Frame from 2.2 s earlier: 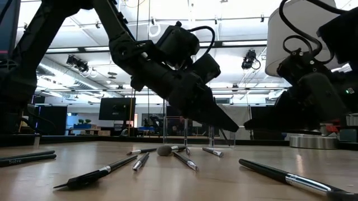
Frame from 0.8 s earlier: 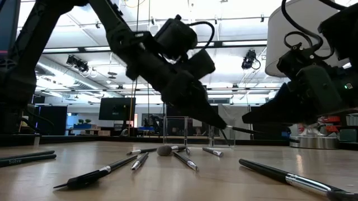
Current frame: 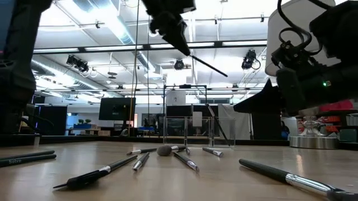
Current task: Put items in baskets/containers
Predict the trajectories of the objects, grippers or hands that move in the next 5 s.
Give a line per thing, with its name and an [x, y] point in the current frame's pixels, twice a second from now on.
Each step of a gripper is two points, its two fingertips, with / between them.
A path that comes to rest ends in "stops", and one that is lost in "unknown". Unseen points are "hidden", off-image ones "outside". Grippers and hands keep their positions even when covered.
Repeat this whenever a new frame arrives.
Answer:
slim black makeup brush: [206, 64] [208, 106] [209, 103] [210, 103] [205, 92] [211, 104] [212, 117] [214, 120] [214, 120] [215, 121] [219, 124]
left black gripper: [187, 55]/[190, 53] [194, 94]/[197, 92] [195, 90]/[199, 89] [194, 88]/[198, 87] [188, 75]/[192, 74] [193, 88]/[197, 87] [197, 97]/[202, 95] [201, 85]/[208, 83] [183, 47]/[187, 46] [149, 51]/[152, 49] [140, 95]/[143, 93]
right black gripper: [235, 111]/[234, 106] [238, 125]/[235, 121] [242, 134]/[239, 130] [243, 136]/[241, 132] [244, 140]/[243, 136] [244, 140]/[243, 136] [244, 140]/[243, 136] [242, 137]/[240, 133] [229, 126]/[227, 122] [214, 125]/[212, 120] [218, 131]/[216, 126]

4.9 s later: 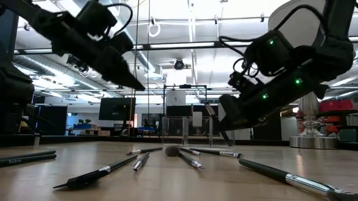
angled eyeshadow brush: [216, 152] [216, 152] [216, 152] [216, 152] [216, 152] [217, 151] [217, 146] [216, 123] [214, 70] [231, 92] [233, 100]
small brush with silver ferrule: [190, 160] [190, 160] [190, 160] [190, 160] [190, 160] [191, 160] [196, 161] [198, 162] [194, 162] stops
left black gripper: [142, 90]/[145, 89] [138, 100]/[141, 98] [138, 100]/[141, 98] [138, 100]/[141, 98] [138, 101]/[141, 98] [137, 101]/[140, 99] [137, 101]/[140, 99] [137, 102]/[140, 100] [136, 103]/[140, 100] [135, 105]/[138, 102] [135, 106]/[139, 103]
right black gripper: [218, 131]/[216, 126] [217, 125]/[214, 120] [215, 119]/[213, 115] [217, 132]/[215, 127] [215, 136]/[212, 132] [217, 155]/[215, 151] [219, 150]/[216, 146] [222, 123]/[220, 120] [228, 63]/[225, 61] [244, 79]/[241, 78] [244, 87]/[240, 85]

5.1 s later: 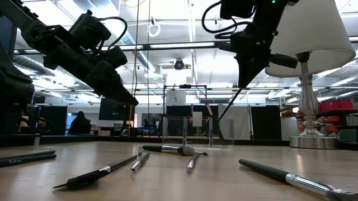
slim black makeup brush: [216, 124] [212, 124] [205, 124] stops
slim black makeup brush: [215, 124] [211, 124] [205, 124] stops
clear acrylic brush holder: [198, 132] [194, 132] [188, 132] stops
angled eyeshadow brush: [233, 100] [226, 110] [219, 119] stops
large brush with long silver ferrule: [302, 181] [302, 181] [302, 181] [302, 181] [302, 181] [302, 181] [302, 181] [305, 178] [303, 170] [285, 162] [266, 159]
right black gripper: [243, 88]/[238, 87] [232, 94]/[228, 91] [223, 93]/[218, 89] [208, 83]/[204, 79] [201, 90]/[197, 85] [218, 110]/[214, 105] [240, 140]/[234, 134] [250, 163]/[243, 156] [240, 166]/[233, 160] [231, 160]/[226, 156] [234, 156]/[228, 151]

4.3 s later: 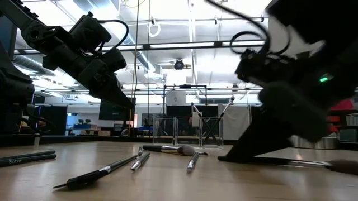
large brush with long silver ferrule: [292, 163] [274, 160] [255, 157] [241, 154] [242, 154] [242, 154] [227, 138] [208, 120] [196, 109] [193, 112] [192, 122]
left black gripper: [132, 109]/[135, 106] [132, 109]/[135, 106] [132, 109]/[135, 106] [132, 109]/[135, 106] [132, 107]/[135, 105] [138, 84]/[141, 81] [137, 85]/[141, 82] [135, 94]/[138, 91] [134, 99]/[137, 96] [135, 100]/[138, 97] [136, 100]/[140, 98]
right black gripper: [230, 162]/[225, 158] [233, 157]/[227, 153] [235, 153]/[230, 148] [237, 150]/[232, 146] [237, 155]/[233, 150] [234, 156]/[231, 151] [224, 138]/[221, 133] [212, 115]/[209, 112] [204, 103]/[200, 101] [200, 107]/[196, 105] [200, 106]/[192, 103]

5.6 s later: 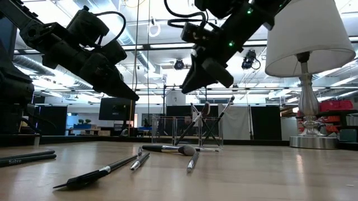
thin black detail brush: [196, 149] [196, 149] [196, 149] [196, 149] [196, 149] [196, 149] [199, 133] [203, 112] [218, 91] [221, 101] [209, 103]
left black gripper: [136, 100]/[139, 98] [134, 104]/[137, 101] [131, 107]/[135, 104] [131, 107]/[135, 104] [135, 104]/[138, 101] [133, 105]/[137, 103] stops
right black gripper: [184, 94]/[180, 87] [198, 87]/[194, 82] [211, 79]/[208, 76] [214, 92]/[211, 89] [203, 130]/[200, 125] [199, 149]/[196, 144] [204, 133]/[201, 130] [211, 109]/[208, 107] [233, 84]/[229, 81] [235, 89]/[232, 87] [224, 90]/[220, 88]

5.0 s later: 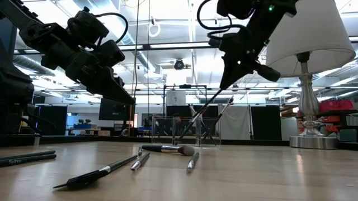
small brush with silver ferrule: [193, 162] [193, 162] [193, 162] [193, 162] [193, 162] [193, 162] [193, 162] [193, 162] [196, 162] [200, 161] [197, 162]
small brush with silver ferrule: [140, 161] [140, 161] [140, 161] [140, 161] [140, 161] [140, 161] [140, 161] [140, 161] [179, 164] [178, 165] [176, 165]
thin black detail brush: [209, 103] [214, 107] [209, 122] stops
black fan brush: [98, 173] [98, 173] [98, 173] [98, 173] [98, 173] [98, 173] [98, 173] [102, 173] [111, 171] stops
thick black Solve brush: [22, 161] [22, 161] [22, 161] [22, 161] [22, 161] [22, 161] [24, 162] [72, 171] [90, 170] stops
long black eye brush: [23, 156] [23, 156] [23, 156] [23, 156] [23, 156] [23, 156] [24, 156] [63, 156] [100, 156] [113, 155] [115, 155]
left black gripper: [131, 105]/[135, 102] [131, 105]/[135, 102] [131, 105]/[135, 102] [130, 105]/[133, 102] [88, 105]/[99, 103] [7, 133]/[42, 127] [2, 158]/[36, 153] [51, 159]/[67, 157] [95, 158]/[105, 157] [109, 158]/[124, 156] [119, 158]/[128, 155]
right black gripper: [224, 90]/[220, 88] [226, 95]/[222, 93] [211, 104]/[205, 104] [205, 90]/[200, 83] [190, 77]/[187, 71] [179, 66]/[174, 60] [169, 51]/[163, 43] [168, 50]/[162, 41] [175, 66]/[170, 59] [171, 71]/[166, 64] [161, 125]/[156, 118]

